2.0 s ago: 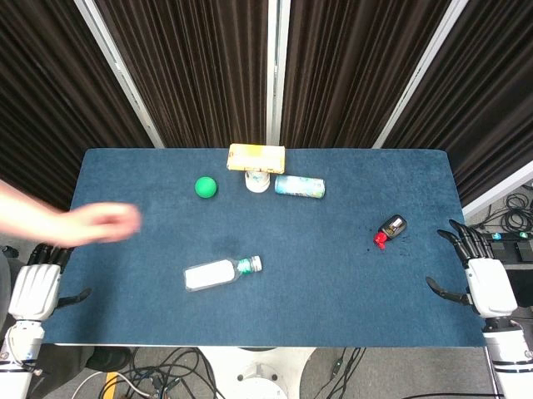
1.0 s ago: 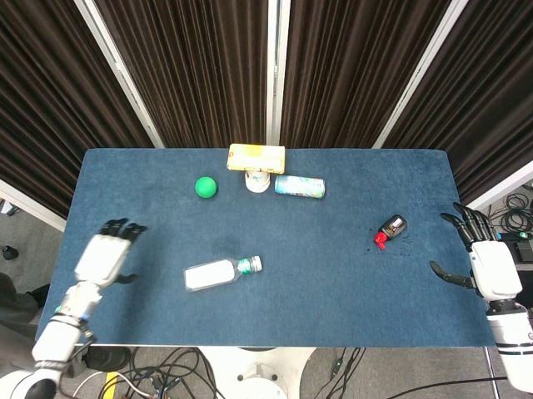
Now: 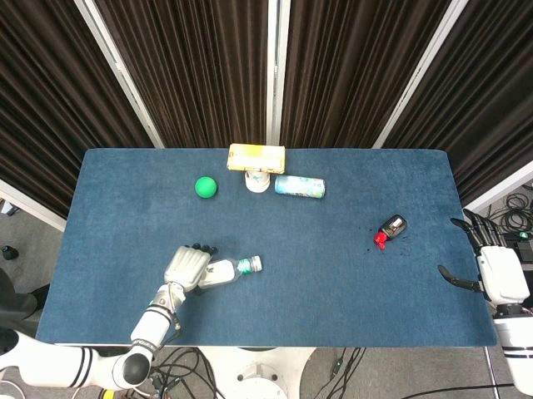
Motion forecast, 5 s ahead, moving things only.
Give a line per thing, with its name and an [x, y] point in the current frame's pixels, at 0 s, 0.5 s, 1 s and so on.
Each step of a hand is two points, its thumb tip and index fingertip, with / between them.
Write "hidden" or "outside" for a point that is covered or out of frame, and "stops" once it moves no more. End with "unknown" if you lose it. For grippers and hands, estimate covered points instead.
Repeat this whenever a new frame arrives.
clear plastic bottle with white label: [219, 273] [223, 270] [236, 260] [252, 255] [265, 259] [268, 259] stops
white bottle cap: [257, 263] [260, 259] [272, 243] [277, 237] [286, 242] [289, 242] [289, 245] stops
left robot hand: [201, 293]/[217, 249] [208, 289]/[217, 252] [225, 281]/[228, 247] [246, 277]/[243, 239] [261, 281]/[257, 242] [264, 280]/[260, 242] stops
right robot hand: [438, 265]/[451, 219] [432, 266]/[443, 219] [410, 263]/[416, 210] [335, 265]/[324, 221] [304, 257]/[294, 220] [301, 263]/[292, 227] [299, 269]/[289, 231] [296, 275]/[284, 237] [293, 278]/[279, 240] [293, 276]/[280, 238] [300, 273]/[288, 236]

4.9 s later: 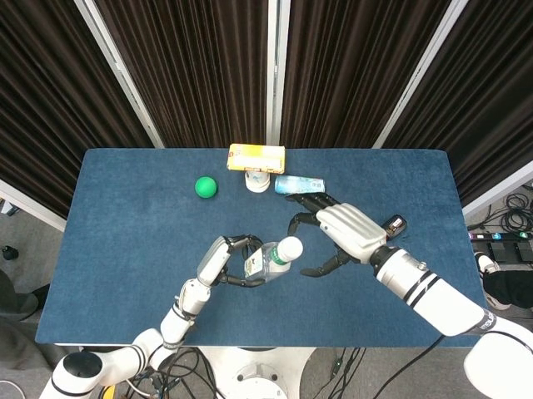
right robot hand: [301, 272]/[290, 234] [296, 279]/[283, 242] [291, 283]/[278, 244] [299, 273]/[288, 235] [295, 278]/[282, 240] [292, 283]/[279, 245] [297, 275]/[286, 237] [297, 275]/[286, 238] [296, 274]/[285, 237] [296, 266]/[285, 231] [297, 260]/[286, 231]

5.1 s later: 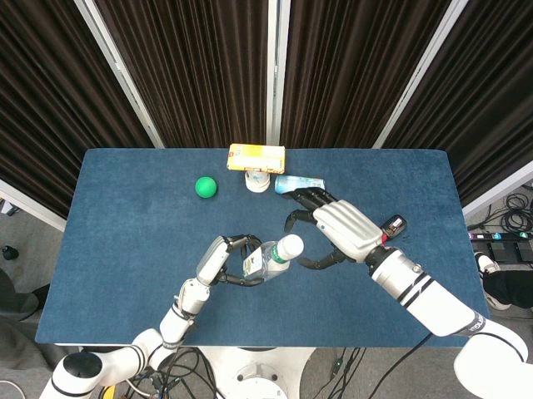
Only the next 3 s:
clear plastic bottle with white label: [267, 260] [267, 260] [265, 259] [250, 249] [228, 249] [233, 254] [233, 254]
white bottle cap: [291, 246] [291, 247] [288, 245] [314, 234] [353, 243] [351, 255] [338, 265]
left robot hand: [263, 279]/[261, 242] [264, 280]/[261, 243] [261, 278]/[258, 242] [242, 268]/[244, 235] [210, 266]/[222, 234] [189, 263]/[202, 214] [142, 254]/[139, 206]
right robot hand: [297, 259]/[286, 232] [296, 259]/[287, 234] [293, 256]/[286, 233] [316, 247]/[311, 222] [354, 253]/[352, 232] [351, 263]/[349, 245] [341, 272]/[337, 252]

